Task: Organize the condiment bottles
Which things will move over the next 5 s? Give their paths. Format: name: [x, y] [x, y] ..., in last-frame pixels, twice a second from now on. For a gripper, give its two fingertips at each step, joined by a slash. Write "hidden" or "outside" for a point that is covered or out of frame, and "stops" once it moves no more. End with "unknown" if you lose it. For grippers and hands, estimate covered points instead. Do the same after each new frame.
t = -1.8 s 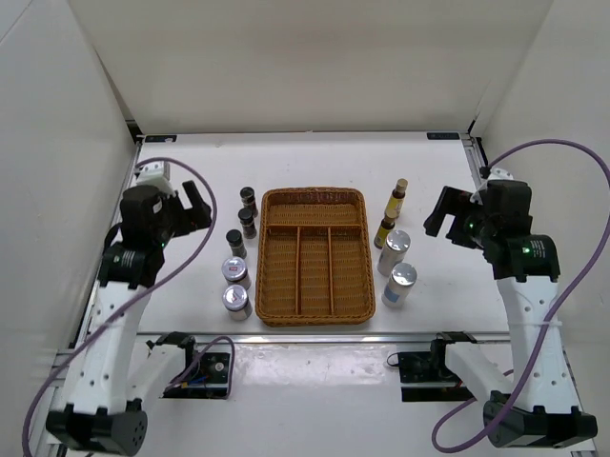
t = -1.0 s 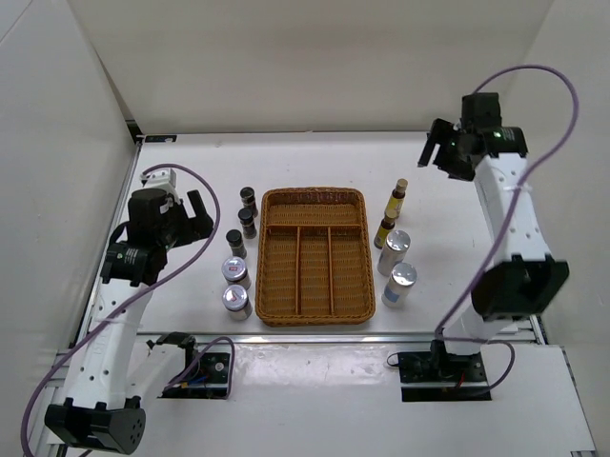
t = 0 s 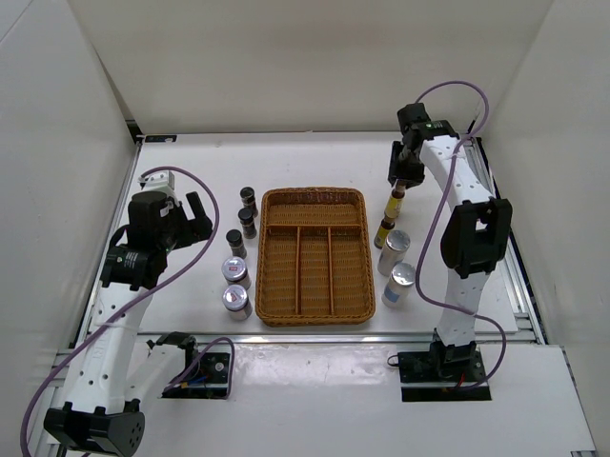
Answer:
yellow-label bottle with tan cap: [396, 198] [398, 200] [377, 174] [342, 201] [324, 229] [320, 238] stops
robot's right gripper: [394, 185]/[407, 187] [401, 182]/[411, 184] [391, 151]/[402, 151] [332, 186]/[343, 182] [319, 220]/[329, 216] [312, 223]/[322, 220] [310, 229]/[322, 225] [319, 209]/[354, 200] [378, 205]/[404, 204] [383, 215]/[401, 215] [388, 219]/[397, 219]

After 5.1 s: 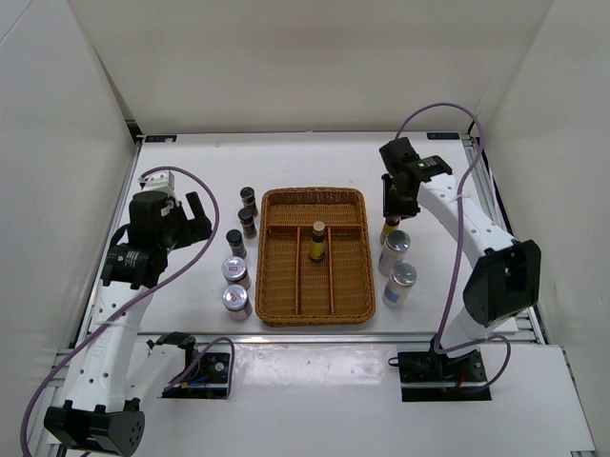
yellow-label bottle with tan cap: [390, 226] [363, 225] [338, 240] [320, 262] [317, 271] stops
tall white shaker with silver lid: [393, 252] [393, 252] [393, 252] [393, 252] [393, 252] hidden [393, 252] [393, 252] [393, 252] [402, 228] [363, 235]
robot's right gripper: [391, 216]/[401, 216] [376, 192]/[388, 191] [345, 244]/[355, 239] [320, 261]/[329, 257] [313, 263]/[322, 259] [308, 248]/[345, 234] [382, 215]/[421, 217] [384, 236]/[419, 238] [384, 239]/[407, 240] [397, 214]/[422, 215] [354, 224]/[376, 220]

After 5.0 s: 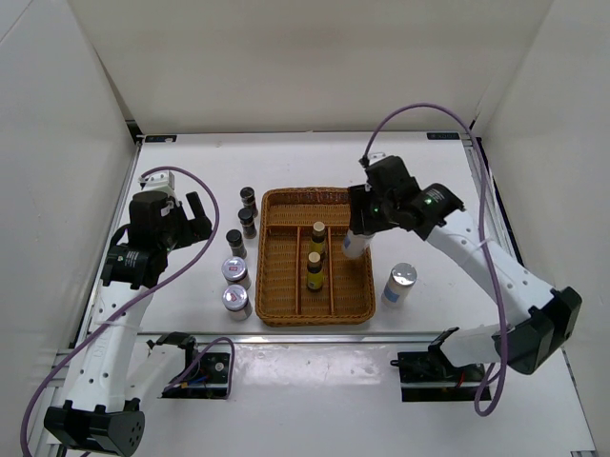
tall white shaker with silver lid: [359, 236] [348, 239] stops
tall white shaker with silver lid: [399, 285] [399, 285] [399, 285] [399, 285] [398, 286] [400, 288] [383, 282] [365, 276] [356, 274] stops
robot's left gripper: [175, 230]/[209, 222] [175, 230]/[208, 222] [175, 230]/[208, 222] [175, 230]/[208, 222] [175, 230]/[208, 222] [174, 230]/[208, 222] [174, 232]/[207, 223] [173, 235]/[206, 223] [181, 240]/[212, 228] [202, 247]/[234, 241] [214, 265]/[245, 258]
robot's right gripper: [352, 225]/[374, 220] [339, 228]/[360, 223] [339, 222]/[372, 214] [391, 244]/[430, 242] [386, 270]/[418, 273] [392, 280]/[416, 285] [382, 257]/[405, 259] [349, 269]/[372, 267] [342, 270]/[376, 267] [395, 230]/[437, 231] [424, 247]/[468, 249]

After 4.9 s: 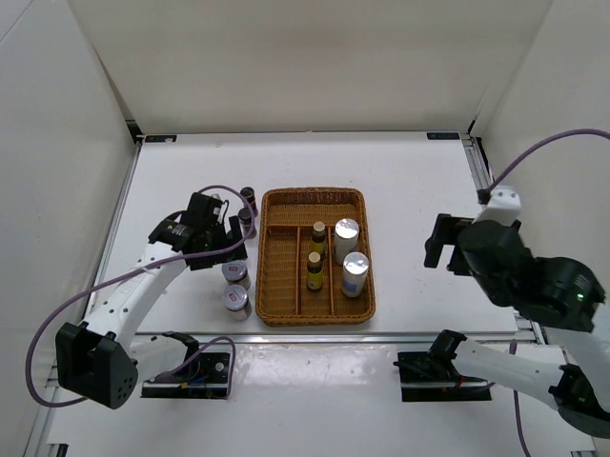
short jar with white lid: [236, 272] [236, 272] [233, 273] [258, 243] [275, 237] [277, 241] stops
short jar with white lid: [237, 302] [237, 302] [237, 302] [237, 302] [237, 302] [237, 302] [237, 302] [237, 302] [237, 303] [249, 283] [274, 276]
robot's left gripper: [213, 264]/[244, 257] [221, 273]/[250, 267] [221, 275]/[245, 270] [233, 215]/[257, 210] [262, 234]/[285, 232] [264, 239]/[290, 237] [226, 237]/[260, 234] [219, 284]/[251, 277] [222, 299]/[248, 291] [227, 271]/[251, 263] [263, 270]/[287, 267]
robot's right gripper: [427, 242]/[471, 245] [445, 249]/[489, 254] [445, 253]/[489, 256] [448, 256]/[492, 259] [439, 264]/[482, 265] [438, 262]/[481, 264] [438, 262]/[481, 264] [435, 262]/[477, 263] stops

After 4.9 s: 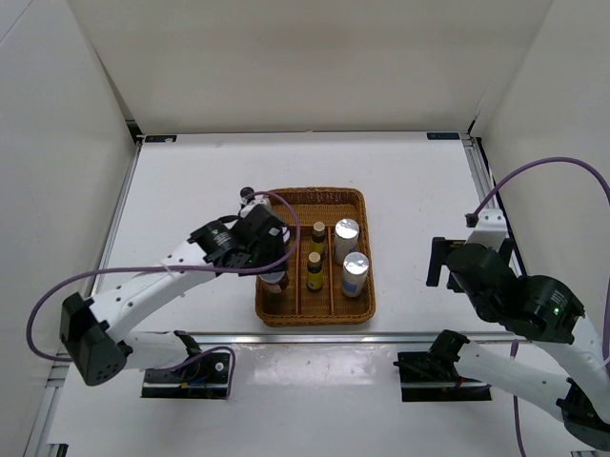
small black-capped spice bottle: [249, 202] [249, 202] [249, 202] [249, 202] [249, 202] [256, 201] [297, 193] [335, 187] [335, 200] [336, 203] [337, 206]
robot's left gripper: [260, 269]/[284, 266] [265, 273]/[294, 272] [243, 172]/[278, 165] [237, 189]/[266, 184] [236, 192]/[260, 188] [241, 194]/[255, 192] [270, 154]/[285, 153] [328, 180]/[343, 182] [328, 193]/[342, 196] [322, 190]/[350, 195] [272, 162]/[305, 164]

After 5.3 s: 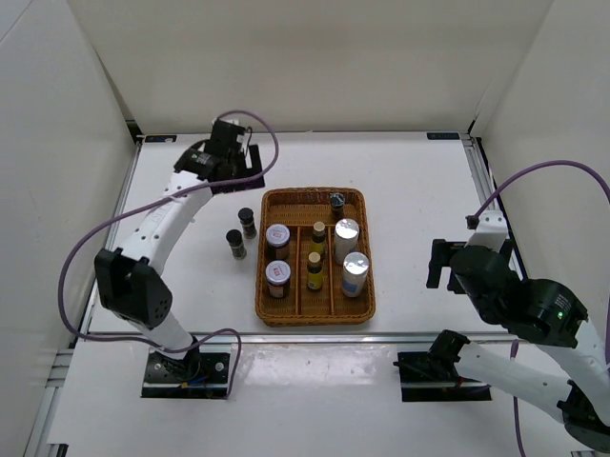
small black-capped spice bottle: [247, 223] [247, 223] [253, 203] [265, 178] [310, 195] [311, 208] stops
small black-capped spice bottle: [236, 244] [236, 244] [236, 244] [236, 244] [236, 244] [236, 244] [236, 244] [236, 244] [236, 244] [236, 239] [236, 231]
robot's left gripper: [226, 189]/[258, 185] [234, 217]/[262, 213] [240, 217]/[255, 215] [255, 172]/[271, 171] [301, 192]/[316, 194] [304, 203]/[318, 205] [295, 202]/[324, 206] [233, 179]/[268, 178] [211, 242]/[242, 237] [225, 240]/[244, 237] [231, 202]/[246, 198]

